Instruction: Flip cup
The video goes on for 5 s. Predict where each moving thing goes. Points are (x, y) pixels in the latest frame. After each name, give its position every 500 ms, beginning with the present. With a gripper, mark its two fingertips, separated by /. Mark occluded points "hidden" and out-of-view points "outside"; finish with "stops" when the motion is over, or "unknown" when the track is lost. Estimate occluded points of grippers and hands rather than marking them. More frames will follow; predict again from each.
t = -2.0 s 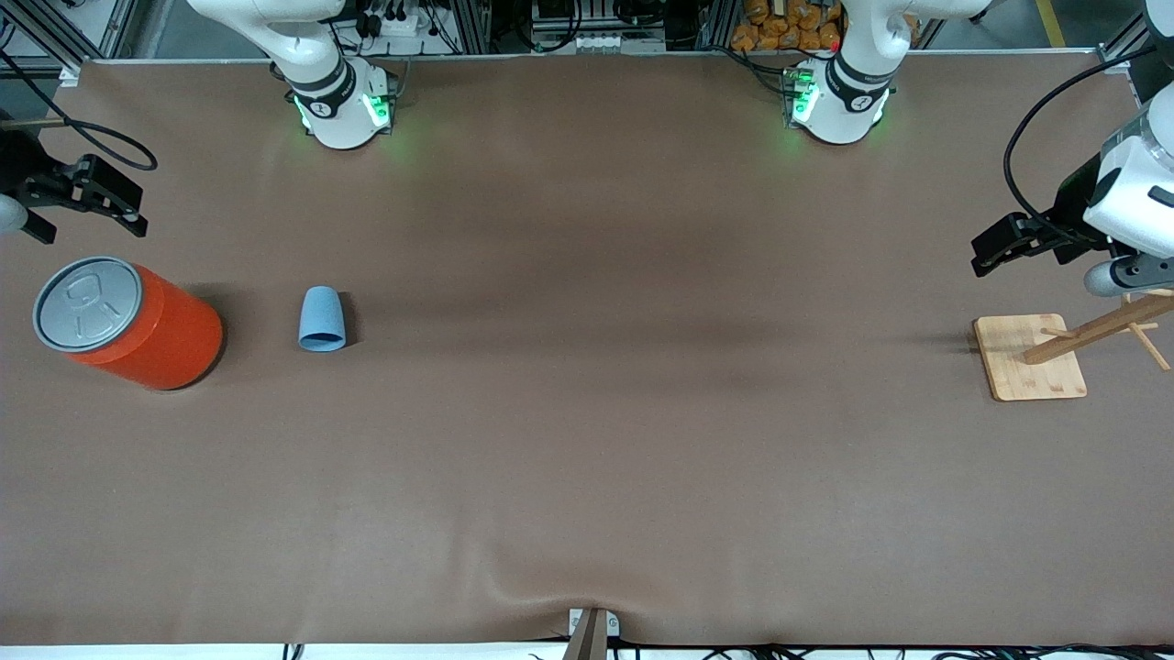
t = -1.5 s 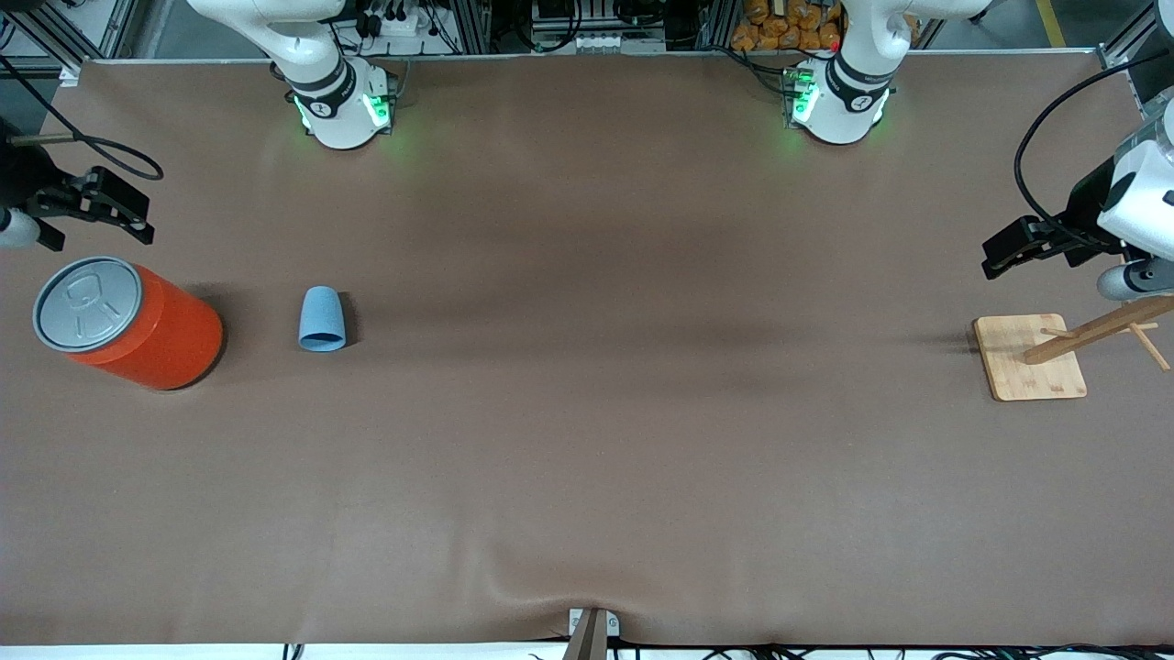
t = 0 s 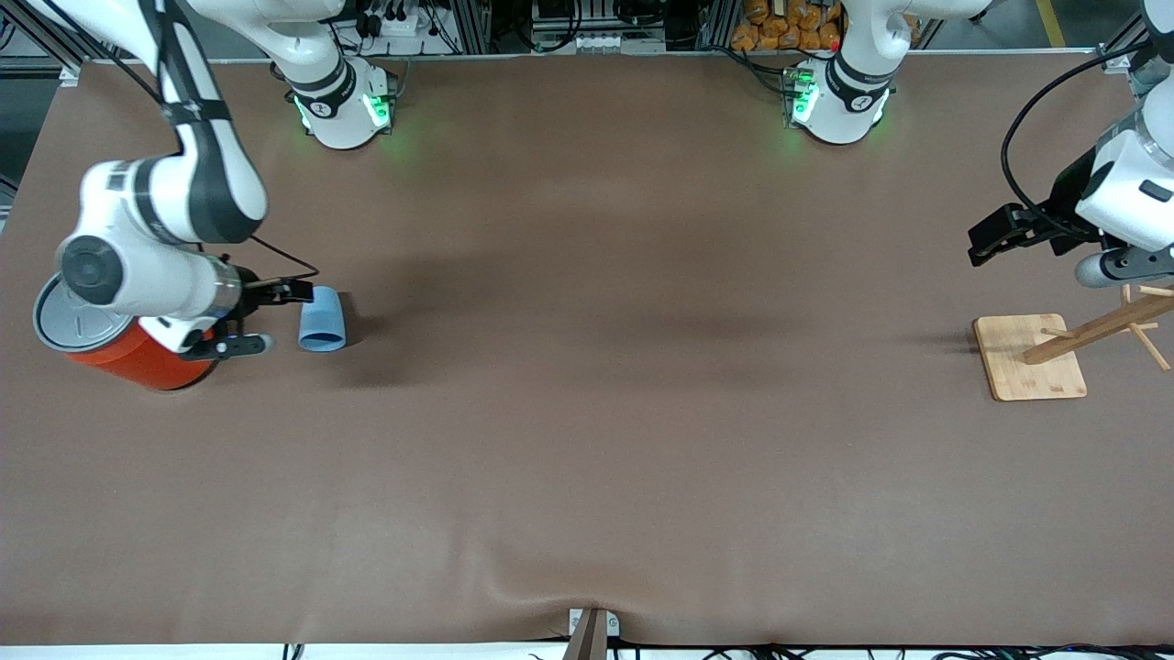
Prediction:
blue plastic cup: (323, 319) (323, 320) (322, 324) (332, 342) (426, 373) (579, 357) (629, 323) stops
robot's left gripper: (974, 261)/(1049, 250) (948, 257)/(1023, 246) (943, 256)/(1017, 247) (943, 258)/(1018, 249) (947, 259)/(1021, 249) (955, 261)/(1029, 250) (960, 268)/(1033, 256) (976, 271)/(1048, 258) (967, 272)/(1041, 258) (868, 312)/(932, 305) (762, 356)/(809, 348)
robot's right gripper: (257, 303)/(308, 296) (276, 315)/(323, 302) (296, 326)/(336, 315) (296, 347)/(335, 332) (404, 389)/(436, 353) (570, 373)/(579, 332) (637, 337)/(633, 302) (632, 340)/(628, 305) stops

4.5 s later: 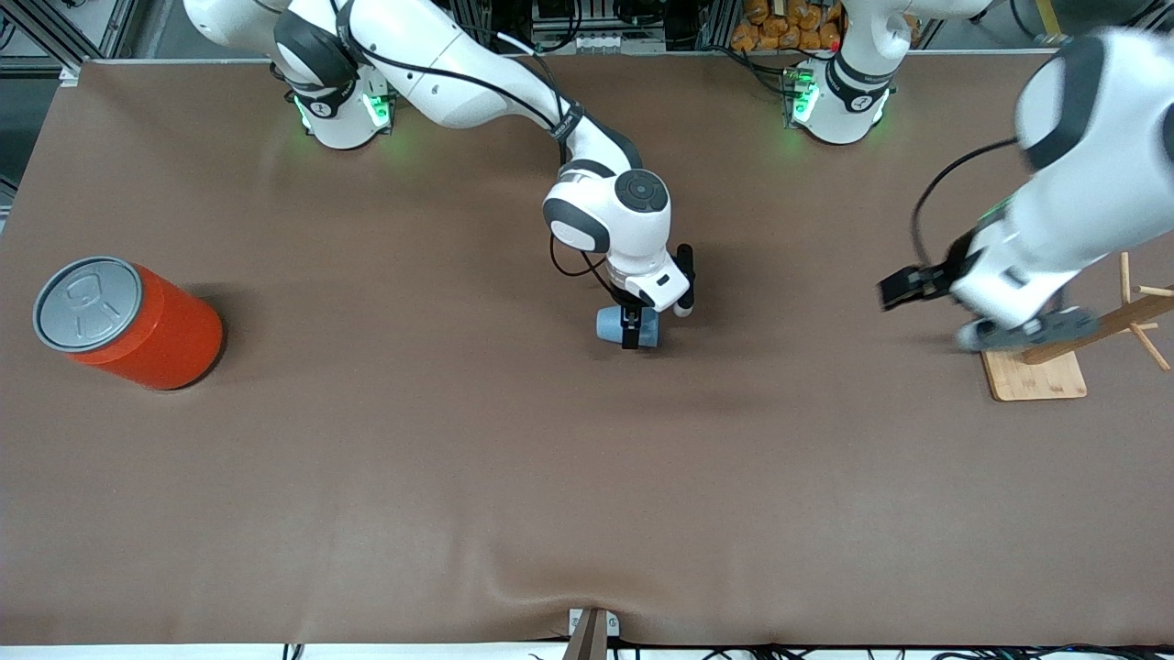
blue plastic cup: (627, 325) (627, 323) (627, 314) (627, 309) (627, 308) (627, 308) (627, 308) (627, 308) (627, 308) (634, 314) (670, 333)
robot's left gripper: (884, 305)/(949, 298) (767, 354)/(815, 346) (727, 369)/(770, 359) (687, 362)/(722, 346) (680, 351)/(708, 336) (669, 336)/(688, 321) (657, 329)/(673, 312) (644, 323)/(659, 306) (629, 315)/(638, 304) (632, 320)/(632, 319) (672, 340)/(673, 339)
robot's right gripper: (628, 347)/(629, 306) (628, 340)/(628, 299) (612, 332)/(616, 288) (447, 383)/(486, 331) (221, 373)/(297, 340) (101, 316)/(182, 315) (56, 289)/(137, 293) (67, 264)/(145, 268) (76, 254)/(152, 258) (89, 247)/(163, 253) (77, 243)/(154, 249)

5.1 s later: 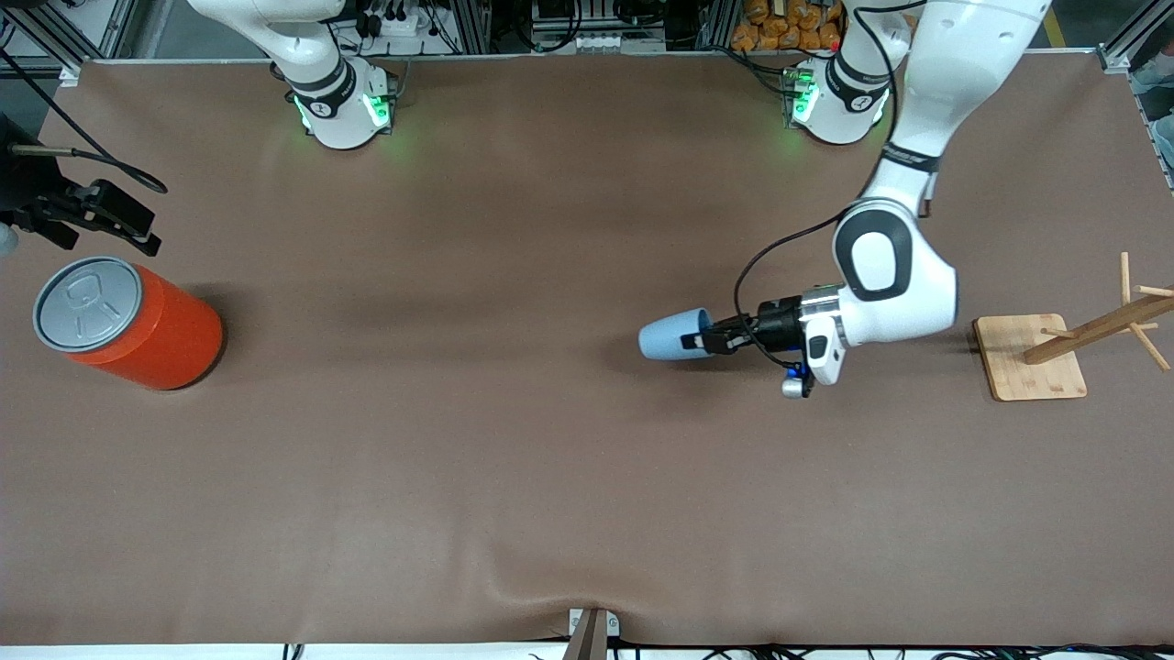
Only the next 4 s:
blue plastic cup: (675, 335) hidden hidden hidden (868, 387) stops
robot's left gripper: (681, 342)/(682, 341) (757, 354)/(759, 353) (815, 367)/(817, 366) (848, 390)/(850, 389) (854, 397)/(864, 392) (870, 407)/(912, 383) (922, 364)/(981, 343) (958, 300)/(1029, 286) (966, 263)/(1041, 254)

